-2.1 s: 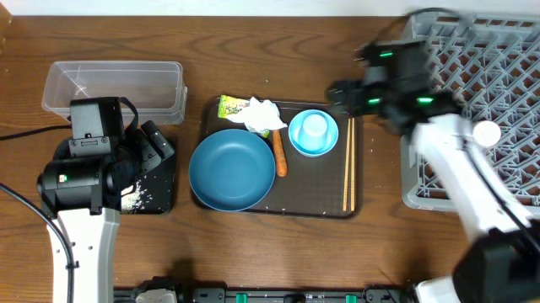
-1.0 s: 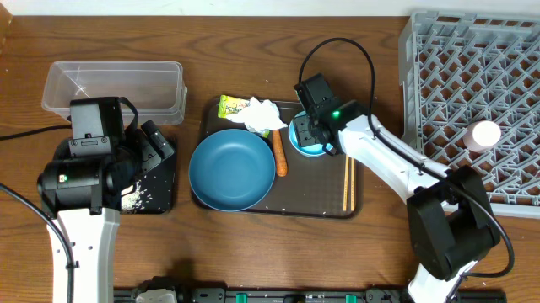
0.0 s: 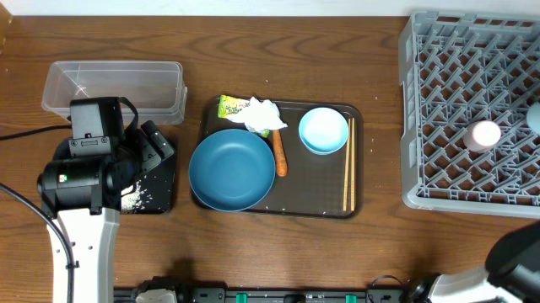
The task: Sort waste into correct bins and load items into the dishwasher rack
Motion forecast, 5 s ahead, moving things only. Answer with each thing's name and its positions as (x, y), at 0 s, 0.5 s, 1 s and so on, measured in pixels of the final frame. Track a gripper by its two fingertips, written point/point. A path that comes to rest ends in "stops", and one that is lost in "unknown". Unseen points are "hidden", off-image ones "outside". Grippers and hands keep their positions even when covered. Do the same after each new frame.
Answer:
light blue cup: (537, 118) (526, 133) (526, 140) stops
robot's right gripper: outside outside (484, 65)/(517, 86) (351, 84)/(385, 88) (326, 96)/(360, 98) (309, 104)/(344, 101) (290, 113)/(332, 103) (293, 105)/(335, 97) (290, 118)/(325, 110) (294, 136)/(314, 131) (298, 139)/(310, 136)

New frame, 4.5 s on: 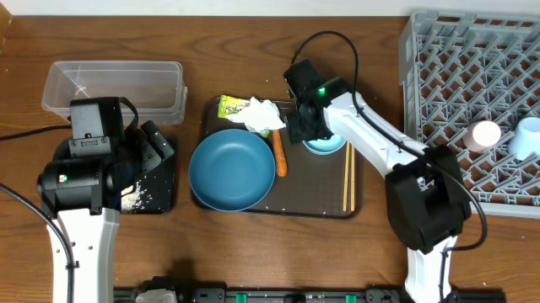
small light blue bowl: (323, 130) (321, 131) (319, 132) (318, 129) (337, 99) (395, 53) (450, 28) (474, 12) (484, 11) (484, 21) (484, 32)
robot's right gripper: (294, 136)/(314, 131) (298, 139)/(310, 136) (292, 142)/(298, 140) (297, 139)/(297, 139) (309, 100)/(309, 100) (389, 44)/(389, 44) (447, 17)/(447, 17) outside outside (466, 19)/(466, 19) (489, 27)/(489, 27)

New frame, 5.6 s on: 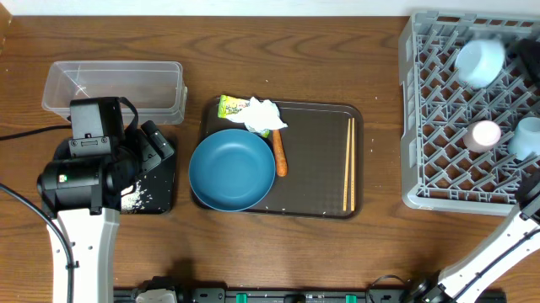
wooden chopstick: (347, 164) (347, 164) (347, 164) (347, 164) (347, 164) (347, 164) (347, 164) (347, 164) (347, 164) (352, 143) (359, 116)
robot's right gripper: (526, 41)/(523, 47) outside outside (347, 40)/(386, 42) (324, 79)/(366, 71) (320, 100)/(360, 98) (318, 133)/(350, 135) (320, 148)/(349, 151) (321, 154)/(349, 157) (331, 157)/(343, 158) (338, 142)/(338, 142)

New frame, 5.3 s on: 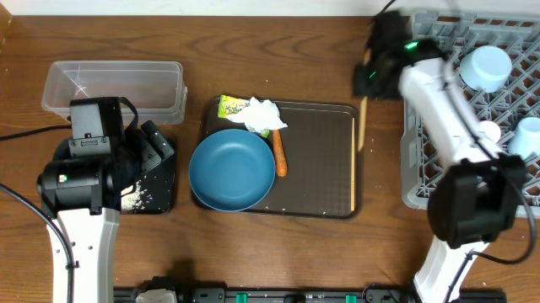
wooden chopstick: (364, 100) (418, 74) hidden hidden hidden hidden hidden hidden hidden hidden hidden
wooden chopstick: (353, 164) (353, 164) (353, 164) (353, 164) (353, 164) (353, 164) (353, 164) (350, 164) (346, 165) (347, 152) (369, 88)
robot's right gripper: (371, 80)/(372, 80) (450, 47)/(450, 47) (428, 53)/(460, 56) (375, 81)/(415, 86) (320, 140)/(358, 141) (322, 156)/(357, 159) (321, 158)/(355, 161) (318, 161)/(352, 163) (321, 162)/(354, 164) (338, 161)/(340, 161) (353, 91)/(353, 91)

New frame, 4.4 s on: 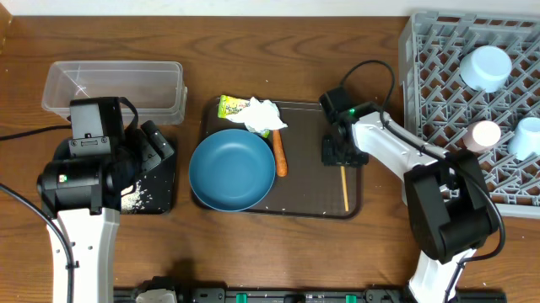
wooden chopstick: (343, 165) (364, 101) (426, 60) (442, 60) (428, 75) (424, 87) (422, 92) stops
robot's right gripper: (333, 161)/(345, 161) (339, 118)/(339, 118) (454, 37)/(454, 37) (436, 63)/(436, 63) (421, 71)/(450, 75) (353, 56)/(390, 57) (268, 101)/(304, 94) (261, 111)/(298, 104) (258, 105)/(295, 99) (263, 112)/(297, 109) (263, 116)/(296, 113)

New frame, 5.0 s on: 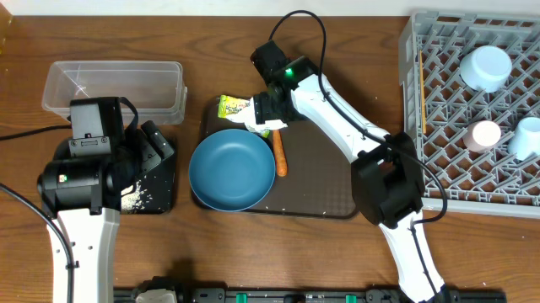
orange carrot: (279, 152) (279, 152) (280, 153) (288, 152) (302, 150) (309, 144) (320, 126) (330, 107) (305, 143) (291, 158) (284, 162)
robot's right gripper: (263, 116)/(296, 113) (275, 116)/(313, 113) (273, 148)/(303, 145) (286, 155)/(306, 153) (298, 151)/(308, 150) (314, 139)/(321, 138) (399, 72)/(407, 73) (339, 97)/(346, 97) (294, 153)/(301, 153) (289, 161)/(305, 160) (279, 141)/(311, 139)

